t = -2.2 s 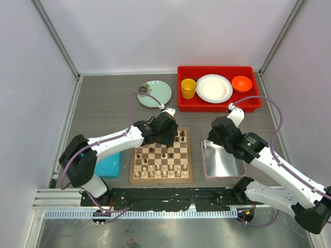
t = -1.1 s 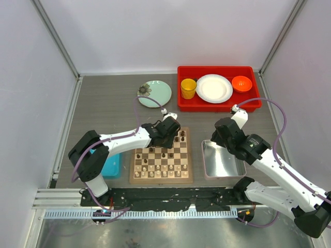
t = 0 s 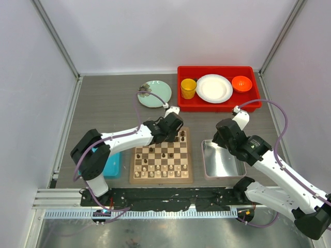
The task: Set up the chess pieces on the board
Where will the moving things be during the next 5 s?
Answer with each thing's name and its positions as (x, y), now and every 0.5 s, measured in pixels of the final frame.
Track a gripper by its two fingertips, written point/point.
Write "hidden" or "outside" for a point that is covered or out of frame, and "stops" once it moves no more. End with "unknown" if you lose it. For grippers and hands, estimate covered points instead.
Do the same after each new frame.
robot's left gripper: (170, 136)/(172, 137) (170, 138)/(172, 138) (170, 137)/(173, 138) (170, 137)/(173, 138) (169, 137)/(174, 138) (170, 137)/(173, 138) (170, 137)/(172, 138) (170, 137)/(173, 137) (169, 137)/(173, 138) (168, 135)/(174, 136) (163, 138)/(171, 140)

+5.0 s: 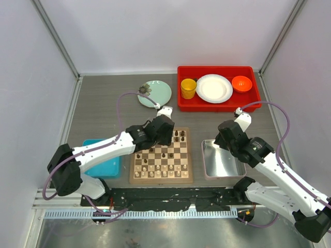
robot's left gripper: (163, 137)/(171, 139) (157, 151)/(165, 153) (159, 152)/(166, 154) (161, 153)/(165, 154) (161, 152)/(163, 152) (162, 140)/(164, 141) (165, 138)/(167, 139) (164, 137)/(166, 138) (163, 138)/(166, 138) (163, 137)/(166, 138) (160, 134)/(166, 135)

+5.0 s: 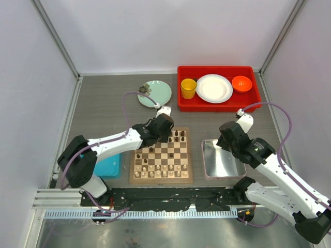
robot's left gripper: (160, 134)/(166, 136) (168, 146)/(175, 149) (168, 152)/(174, 155) (168, 153)/(174, 155) (169, 152)/(174, 154) (170, 152)/(173, 154) (169, 151)/(172, 152) (153, 133)/(155, 134) (154, 134)/(157, 135) (155, 136)/(158, 137) (157, 136)/(159, 136)

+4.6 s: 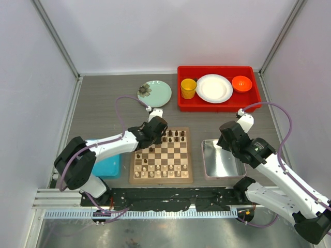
robot's left gripper: (156, 137)/(158, 137) (157, 136)/(159, 136) (156, 136)/(159, 136) (157, 137)/(159, 137) (156, 137)/(160, 137) (154, 134)/(159, 135) (145, 143)/(151, 143) (146, 148)/(153, 148) (147, 148)/(153, 149) (148, 147)/(153, 147) (149, 147)/(154, 147)

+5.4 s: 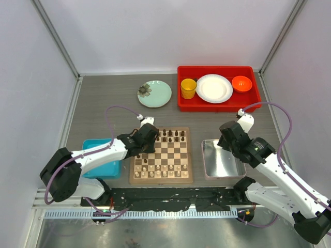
robot's left gripper: (150, 147)/(153, 147) (151, 145)/(153, 145) (151, 145)/(153, 145) (153, 137)/(155, 137) (151, 135)/(153, 135) (151, 134)/(154, 134) (151, 134)/(154, 134) (151, 134)/(154, 134) (151, 134)/(154, 134) (151, 134)/(155, 135) (146, 133)/(152, 133)

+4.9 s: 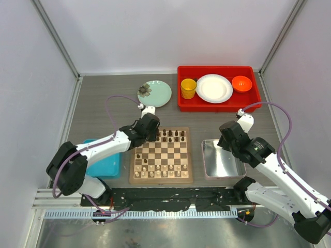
robot's left gripper: (148, 133)/(154, 134) (140, 143)/(146, 143) (142, 152)/(148, 153) (143, 157)/(149, 157) (143, 158)/(148, 159) (145, 159)/(147, 159) (142, 148)/(144, 148) (143, 142)/(145, 141) (145, 138)/(147, 138) stops

